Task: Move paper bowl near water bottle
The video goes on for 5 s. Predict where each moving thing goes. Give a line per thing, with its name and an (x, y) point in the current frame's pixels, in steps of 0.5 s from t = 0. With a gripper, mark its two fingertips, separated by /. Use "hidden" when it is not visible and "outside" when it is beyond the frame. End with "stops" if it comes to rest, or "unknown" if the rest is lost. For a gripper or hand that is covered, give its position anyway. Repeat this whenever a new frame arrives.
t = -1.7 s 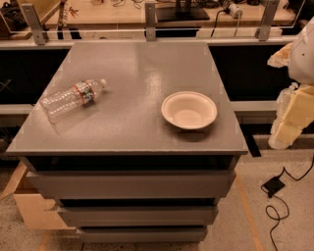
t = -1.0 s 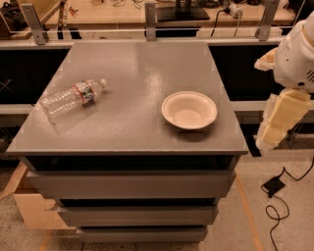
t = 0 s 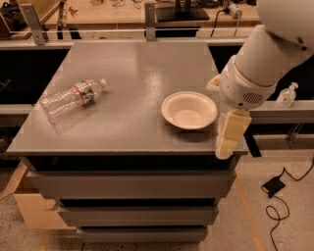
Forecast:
white paper bowl: (189, 111) (189, 111) (189, 111) (189, 111) (189, 111) (189, 112) (188, 115) (188, 113) (185, 111) (170, 110) (136, 112)
robot gripper: (222, 156)/(207, 87) (211, 161)/(192, 93) (205, 163)/(182, 97) (203, 165)/(183, 102) (198, 160)/(184, 113) (194, 151)/(184, 123) (191, 141)/(186, 126) (193, 131)/(189, 120) (191, 126)/(187, 116) (180, 125)/(176, 115) (155, 130)/(147, 121)

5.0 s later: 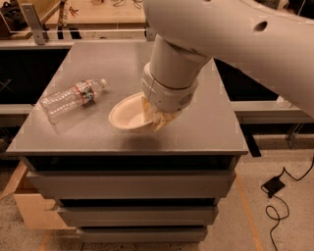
white paper bowl: (136, 112) (135, 111) (125, 110) (112, 108) (102, 108) (95, 108) (92, 110) (94, 111) stops
robot gripper: (155, 130)/(147, 121) (154, 130)/(146, 121) (145, 128)/(137, 119) (133, 125)/(125, 117) (123, 123)/(116, 116) (116, 122)/(108, 116) (112, 123)/(105, 117) (113, 124)/(107, 118) (114, 125)/(107, 119) (117, 128)/(101, 116) (132, 132)/(91, 105)

